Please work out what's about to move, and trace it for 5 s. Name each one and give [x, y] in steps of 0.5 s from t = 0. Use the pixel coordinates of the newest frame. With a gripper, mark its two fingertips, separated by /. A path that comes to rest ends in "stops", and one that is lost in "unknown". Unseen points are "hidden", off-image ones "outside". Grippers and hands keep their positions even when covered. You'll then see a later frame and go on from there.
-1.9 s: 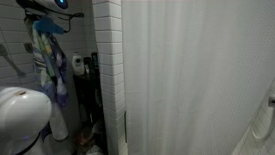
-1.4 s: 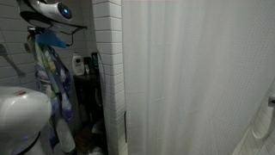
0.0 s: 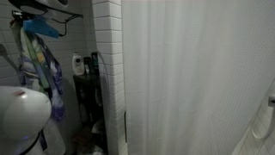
multicolored patterned towel: [40, 84] [36, 81] [31, 78] [32, 79] [34, 79] [39, 81] [43, 85] [46, 90] [49, 94] [50, 96] [50, 97]
gripper: [26, 27]/[22, 26] [20, 22]/[16, 21] [13, 20]/[9, 19] [12, 24]/[9, 23] [15, 25]/[12, 24] [22, 26]/[19, 24] [30, 30]/[27, 29] [35, 39]/[33, 38] [39, 44]/[37, 43] [43, 51]/[41, 50] [43, 52]/[40, 51]

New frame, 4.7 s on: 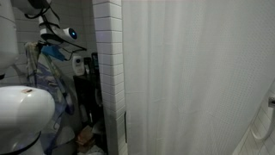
gripper: [43, 52]/[41, 51] [43, 52]/[40, 51] [50, 57]/[41, 53] [54, 59]/[42, 53] [52, 61]/[38, 55] [58, 60]/[43, 56] [62, 62]/[48, 60] [64, 60]/[51, 59] [67, 59]/[55, 59] [68, 61]/[57, 61] [70, 61]/[58, 61]

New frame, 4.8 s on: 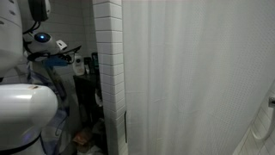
gripper: [68, 61]/[56, 61] [82, 58]/[72, 58] [79, 59]/[69, 59] [76, 60]/[66, 60] [78, 62]/[69, 62] [78, 62]/[69, 62] [77, 62]/[69, 62] [75, 62]/[65, 62] [72, 62]/[63, 62] [82, 72]/[75, 70] [81, 70]/[73, 67]

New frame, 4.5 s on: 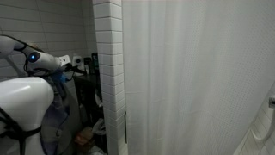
gripper: [83, 72]/[75, 70] [80, 70]/[73, 66] [80, 64]/[73, 59] [81, 61]/[74, 56] [84, 59]/[78, 53] [89, 58]/[83, 53] [91, 59]/[85, 54] [88, 58]/[81, 54] [94, 58]/[87, 55] [93, 59]/[86, 56] [89, 65]/[82, 62]

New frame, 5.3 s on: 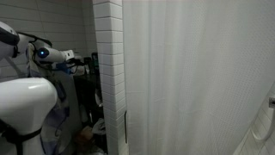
gripper: [85, 64]/[78, 61] [79, 63]/[72, 58] [78, 60]/[71, 55] [77, 54]/[70, 48] [79, 53]/[73, 45] [79, 56]/[75, 48] [80, 57]/[75, 48] [77, 61]/[73, 52] [70, 65]/[68, 56] [67, 62]/[66, 53] [63, 58]/[63, 49]

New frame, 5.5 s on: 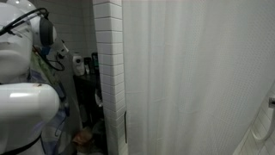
gripper: [64, 56]/[64, 46] [62, 57]/[63, 48] [66, 58]/[66, 54] [71, 57]/[72, 57] [76, 57]/[76, 57] [75, 56]/[75, 56] [62, 55]/[63, 50] [61, 57]/[62, 55] [62, 58]/[62, 58] [64, 61]/[64, 61] [70, 62]/[70, 62]

